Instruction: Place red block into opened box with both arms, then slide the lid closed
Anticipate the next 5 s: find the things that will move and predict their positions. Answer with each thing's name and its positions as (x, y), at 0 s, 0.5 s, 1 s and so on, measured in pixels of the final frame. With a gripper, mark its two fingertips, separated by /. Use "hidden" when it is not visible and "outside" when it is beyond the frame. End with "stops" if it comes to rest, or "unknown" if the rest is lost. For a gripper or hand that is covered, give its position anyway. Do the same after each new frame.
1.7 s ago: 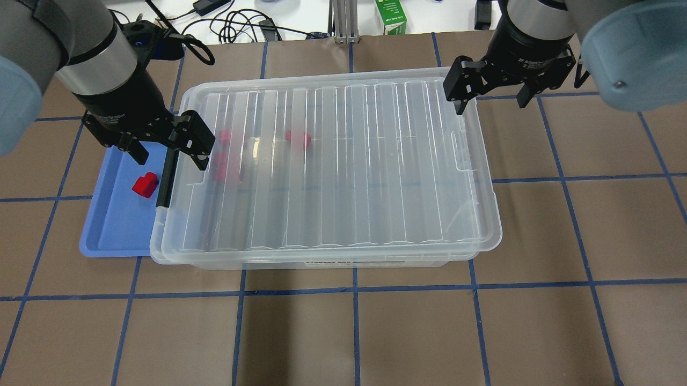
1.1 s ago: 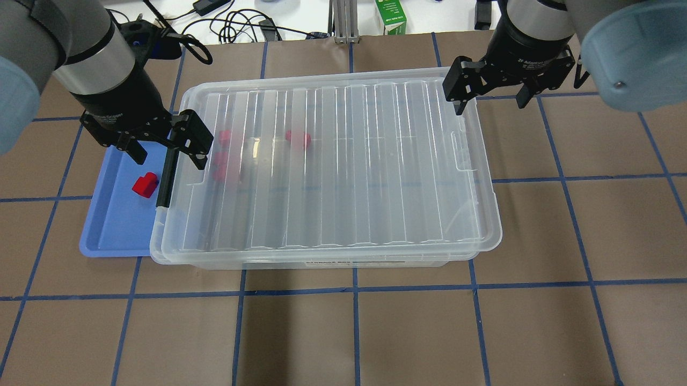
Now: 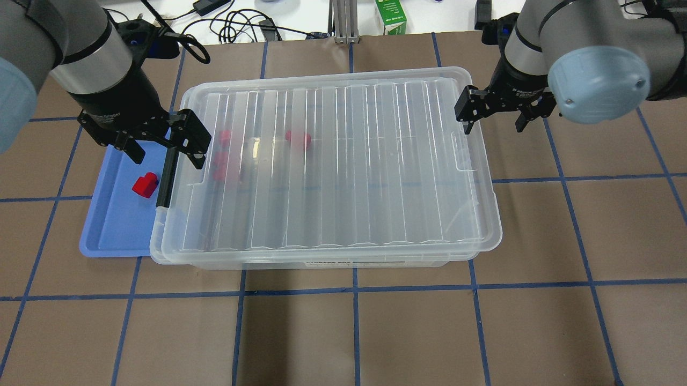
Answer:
clear plastic lid: (326, 166) (337, 166) (348, 165) (369, 163) (404, 162) (427, 162) (442, 162) (452, 163) stops
robot's left gripper: (145, 159)/(200, 163) (144, 158)/(198, 163) (127, 156)/(181, 156) (74, 156)/(124, 155) (58, 154)/(102, 159) (78, 161)/(115, 170) (101, 170)/(134, 178) (119, 177)/(149, 185) (125, 181)/(154, 189) (130, 184)/(154, 190) (135, 181)/(147, 184)
robot's right gripper: (468, 129)/(516, 128) (464, 140)/(509, 137) (476, 137)/(521, 134) (509, 132)/(553, 128) (544, 132)/(589, 126) (571, 135)/(616, 127) (584, 137)/(629, 126) (597, 138)/(642, 127) (597, 135)/(643, 123) (612, 113)/(662, 101) (645, 94)/outside

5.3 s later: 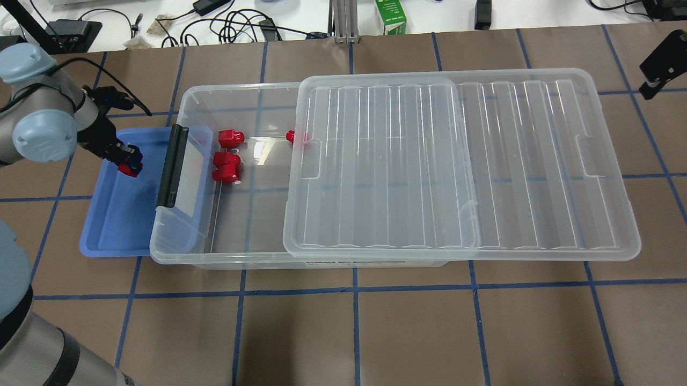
red block: (130, 165) (103, 119) (138, 99) (203, 132) (230, 161) (241, 177) (244, 184) (250, 190) stops
robot's left gripper: (122, 161)/(134, 164) (93, 119)/(107, 122) (134, 102)/(151, 103) (202, 139)/(218, 138) (229, 167)/(245, 166) (238, 183)/(252, 182) (243, 191)/(257, 190) (246, 195)/(260, 194) (237, 193)/(267, 192) (224, 170)/(261, 168) (203, 137)/(245, 135)
robot's right gripper: (640, 92)/outside (552, 82)/(615, 79) (500, 84)/(562, 85) (492, 86)/(551, 87) (493, 86)/(553, 86) (495, 85)/(554, 85) (495, 85)/(554, 85) (495, 86)/(554, 86) (494, 87)/(554, 87) (498, 85)/(558, 85) (514, 83)/(574, 80)

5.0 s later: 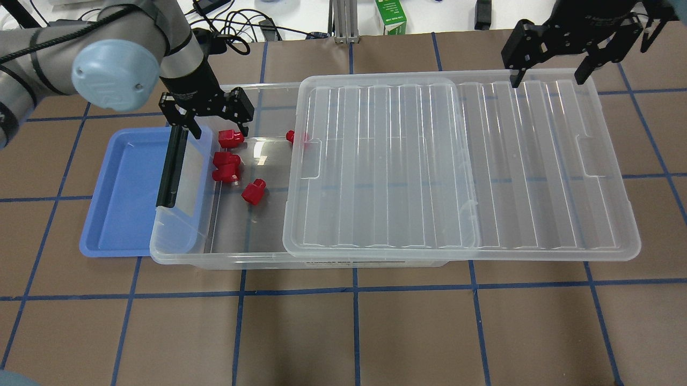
clear plastic lid: (453, 163) (453, 163) (453, 163) (453, 163) (453, 163) (453, 163) (419, 162) (383, 162) (355, 164) (330, 165) (324, 165)
robot's left gripper: (201, 136)/(244, 133) (167, 132)/(217, 130) (145, 149)/(200, 148) (146, 161)/(201, 161) (143, 160)/(199, 159) stops
robot's right gripper: (518, 83)/(578, 80) (610, 80)/(669, 70) outside (663, 142)/outside (636, 160)/(685, 157) (621, 161)/(668, 160) (581, 155)/(628, 154) (540, 150)/(587, 150) (512, 145)/(558, 143) (487, 142)/(532, 138) (489, 133)/(535, 128)

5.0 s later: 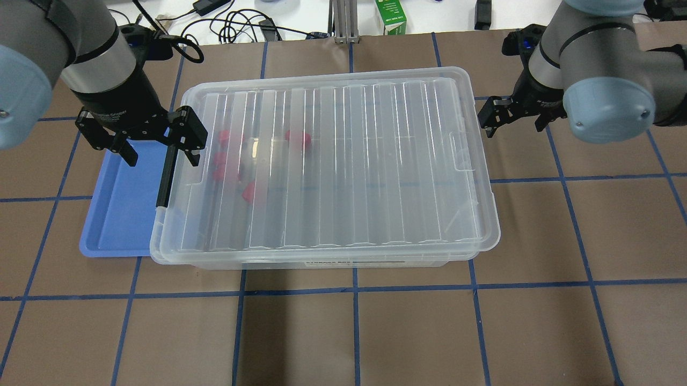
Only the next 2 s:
robot's right gripper: (490, 132)/(536, 127) (511, 106)/(564, 101) (514, 103)/(574, 100) (465, 108)/(524, 107) (462, 112)/(520, 109)

